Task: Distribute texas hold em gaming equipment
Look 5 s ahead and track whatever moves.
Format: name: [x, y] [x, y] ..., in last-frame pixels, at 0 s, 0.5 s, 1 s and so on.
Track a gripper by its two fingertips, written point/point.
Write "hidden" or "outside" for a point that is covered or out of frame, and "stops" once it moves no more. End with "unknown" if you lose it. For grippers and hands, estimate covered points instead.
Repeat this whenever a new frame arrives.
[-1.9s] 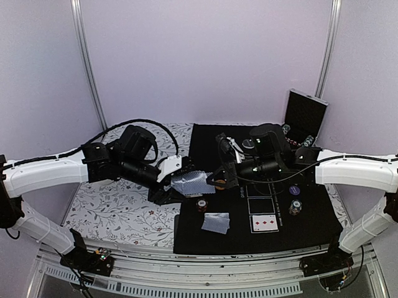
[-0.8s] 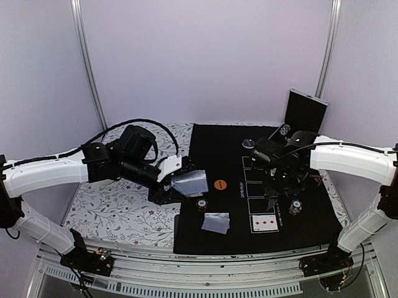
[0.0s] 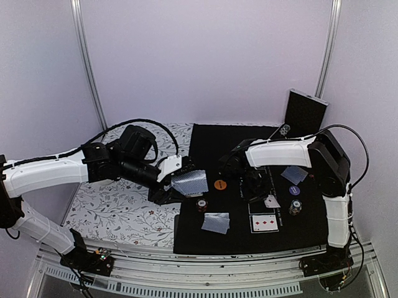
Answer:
ace of diamonds card: [271, 201] [266, 204] [266, 204] [266, 204] [266, 204] [266, 204] [264, 206] [261, 207] stops
right gripper: [264, 197]/[266, 199] [258, 201]/[260, 204] [260, 201]/[255, 201] [260, 197]/[262, 197] [258, 193]/[278, 196] [258, 201]/[279, 202] [255, 206]/[277, 205] [252, 207]/[275, 207] [230, 196]/[248, 199] [202, 182]/[212, 189] [193, 177]/[197, 182]

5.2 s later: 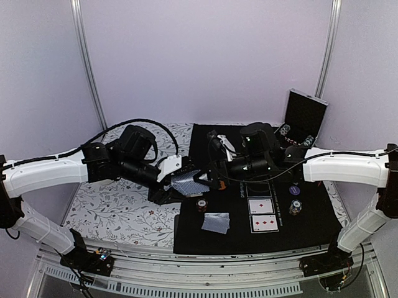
eight of diamonds card: [192, 183] [195, 182] [202, 180] [232, 178] [272, 178] [272, 186] [264, 189] stops
right gripper: [194, 178]/[195, 180] [200, 178]/[201, 180] [209, 174]/[210, 176] [235, 173]/[237, 175] [270, 173]/[272, 174] [267, 181]/[269, 183] [257, 184]/[259, 186] [257, 183]/[252, 187] [256, 180]/[256, 184] [254, 177]/[267, 180] [256, 184]/[277, 184]

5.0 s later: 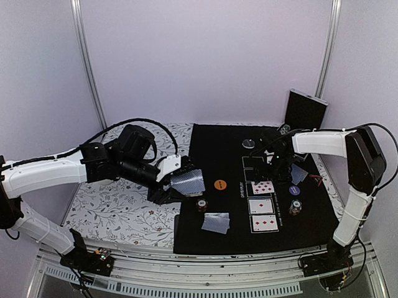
right gripper: [256, 184]/[277, 184] [255, 186]/[276, 186] [254, 189]/[275, 188] [250, 191]/[272, 190] [246, 192]/[269, 191] [248, 190]/[271, 189] [250, 183]/[272, 181] [288, 154]/[306, 160] [315, 158]/[331, 168] [313, 165]/[329, 173] [312, 173]/[326, 179]

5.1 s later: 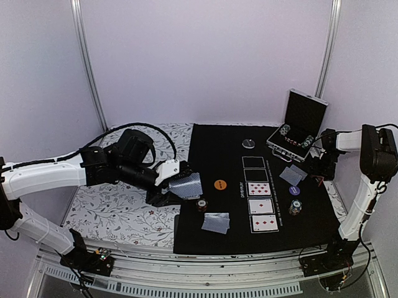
red and black triangular marker: [318, 179] [319, 179] [314, 174] [269, 156] [208, 169] stops
blue-backed playing card: [185, 185] [185, 185] [185, 185] [185, 185] [185, 185] [185, 185] [185, 184] [185, 184] [185, 184] [195, 180] [207, 174]
right gripper: [312, 174]/[325, 179] [314, 175]/[324, 179] [310, 170]/[319, 173] [263, 154]/[273, 156] [203, 169]/[212, 168] [203, 167]/[212, 166] [212, 141]/[219, 147] [202, 158]/[207, 163] [192, 177]/[195, 181] [199, 177]/[201, 180] [212, 170]/[213, 173]

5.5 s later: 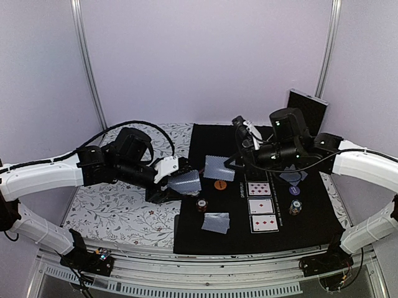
blue-backed playing card: [220, 168] [253, 159] [256, 171] [255, 174] stops
right gripper: [224, 163]/[225, 166] [256, 154]/[257, 156] [257, 166]/[259, 168] [256, 169]/[258, 171] [257, 169]/[259, 171] [257, 169]/[259, 172] [249, 152]/[252, 158] [223, 136]/[228, 142] [208, 156]/[211, 161] [192, 176]/[195, 179] [191, 180]/[193, 183]

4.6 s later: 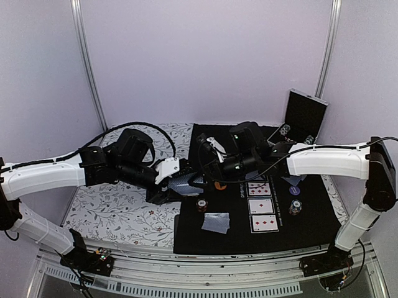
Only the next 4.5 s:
blue-backed playing card: [187, 183] [192, 182] [200, 181] [225, 165] [253, 147] [253, 156] [253, 162] stops
right gripper: [188, 181]/[190, 184] [192, 180]/[194, 182] [200, 178]/[202, 180] [226, 161]/[227, 163] [254, 143]/[255, 145] [253, 152]/[254, 154] [253, 158]/[254, 160] [252, 158]/[255, 160] [253, 157]/[255, 161] [255, 148]/[257, 155]

